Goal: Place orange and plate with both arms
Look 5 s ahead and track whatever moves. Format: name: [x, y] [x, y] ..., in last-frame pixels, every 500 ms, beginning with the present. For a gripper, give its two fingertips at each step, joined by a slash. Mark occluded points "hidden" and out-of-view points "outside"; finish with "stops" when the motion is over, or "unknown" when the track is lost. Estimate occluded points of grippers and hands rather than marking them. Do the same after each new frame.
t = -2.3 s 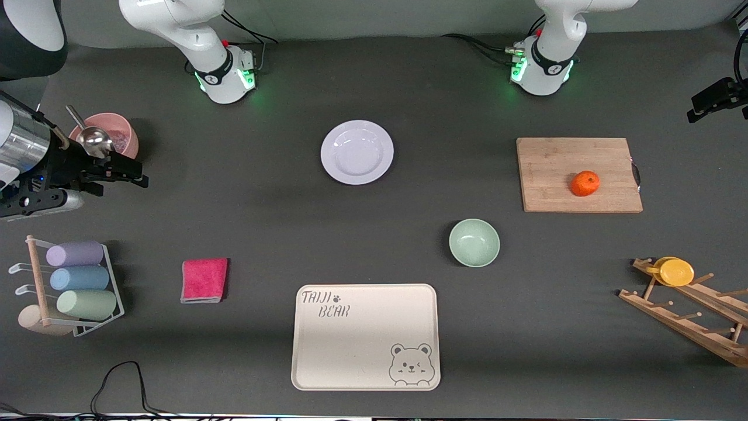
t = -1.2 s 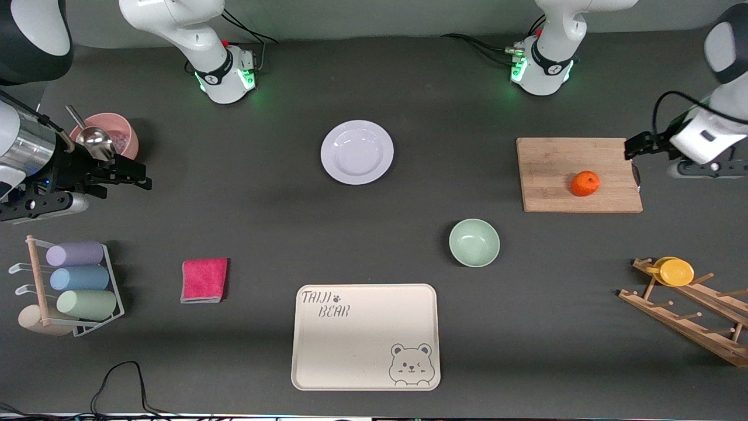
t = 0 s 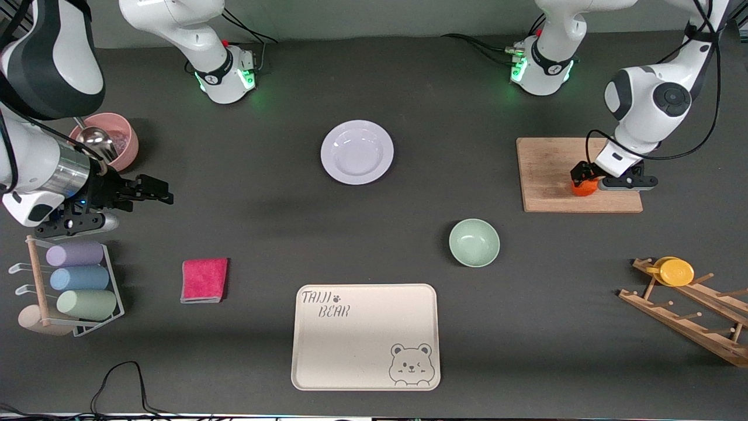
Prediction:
orange: [584, 184] [585, 184] [592, 181] [604, 174] [577, 154] [501, 141] [414, 131] [385, 134] [372, 141] [360, 148] [362, 150]
robot's left gripper: [577, 185]/[608, 184] [580, 187]/[601, 186] [580, 187]/[602, 186] [598, 177]/[623, 177] [572, 154]/[599, 158] [491, 130]/[519, 130] [397, 124]/[423, 120] [360, 148]/[381, 141] [353, 154]/[372, 147] [348, 152]/[370, 142] [349, 171]/[378, 160]
robot's right gripper: [134, 207]/[171, 200] [167, 215]/[199, 210] [197, 224]/[225, 221] [217, 232]/[243, 230] [234, 231]/[256, 232] [254, 229]/[271, 229] [270, 219]/[281, 214] [284, 192]/[289, 182] [286, 177]/[292, 167] [292, 168]/[298, 157] [298, 167]/[304, 157]

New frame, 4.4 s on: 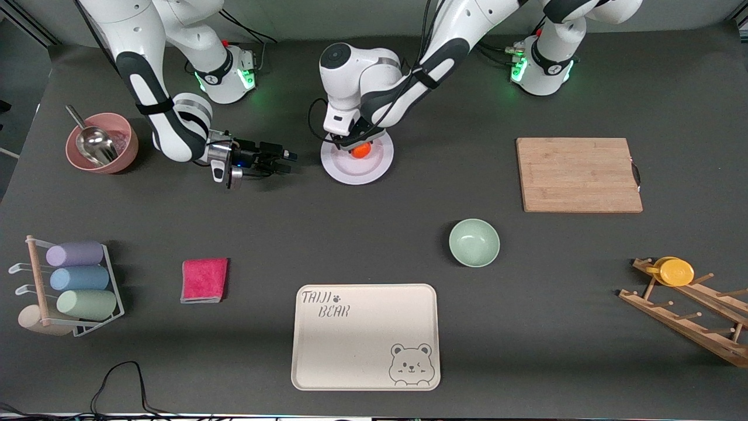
orange: [360, 147] [362, 150] [363, 152] [363, 152] [363, 152] [363, 152] [365, 151] [371, 152] [375, 177] [374, 234] [367, 290]
pale lavender plate: [356, 152] [356, 152] [356, 152] [356, 152] [356, 152] [356, 152] [358, 151] [364, 153] [367, 178] [365, 235] [359, 290]
robot's left gripper: [349, 150]/[368, 141] [347, 166]/[375, 155] [397, 186]/[433, 178] [552, 180]/[601, 179] [656, 158]/[707, 161] [652, 139]/[703, 140] [651, 140]/[702, 141] [650, 143]/[700, 145] [645, 144]/[696, 146] [638, 143]/[688, 147] [637, 147]/[687, 153]
robot's right gripper: [291, 169]/[297, 158] [295, 168]/[301, 158] [305, 168]/[312, 157] [320, 162]/[326, 150] [326, 158]/[332, 143] [331, 160]/[335, 150] [336, 158]/[336, 156] [338, 157]/[338, 155] [343, 179]/[344, 178] [335, 240]/[336, 239] [340, 294]/[341, 294]

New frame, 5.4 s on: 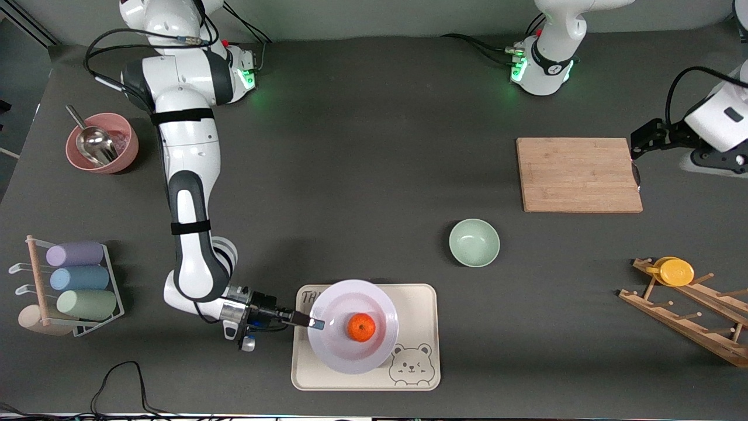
orange: [361, 327] [363, 341] [369, 341] stops
pale lavender plate: [353, 326] [355, 340] [362, 340] stops
robot's right gripper: [324, 325]/[324, 325] [329, 337]/[330, 338] [332, 336]/[333, 337] [326, 336]/[333, 337] [302, 337]/[317, 334] [252, 308]/[276, 299] [193, 265]/[223, 251] [142, 224]/[178, 207] [121, 219]/[161, 206] [104, 193]/[146, 183] [120, 180]/[161, 173]

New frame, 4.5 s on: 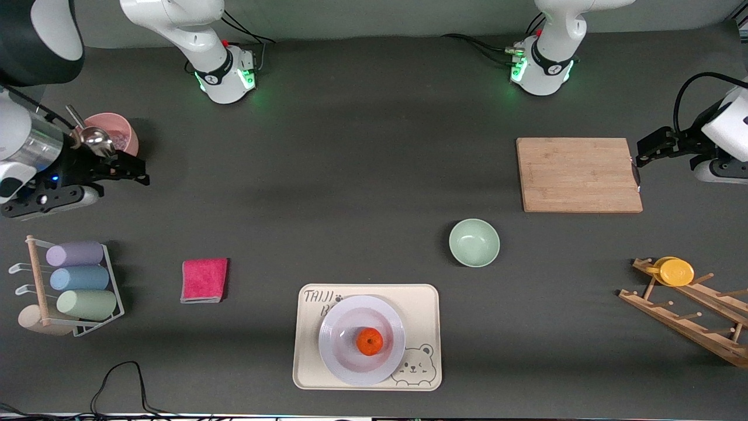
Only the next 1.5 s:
robot's left gripper: [640, 163]/[691, 165] [640, 165]/[690, 168] [654, 161]/[705, 163] [661, 158]/[714, 159]
robot's right gripper: [104, 193]/[146, 182] [120, 180]/[161, 173] [117, 178]/[158, 171] [97, 180]/[139, 173]

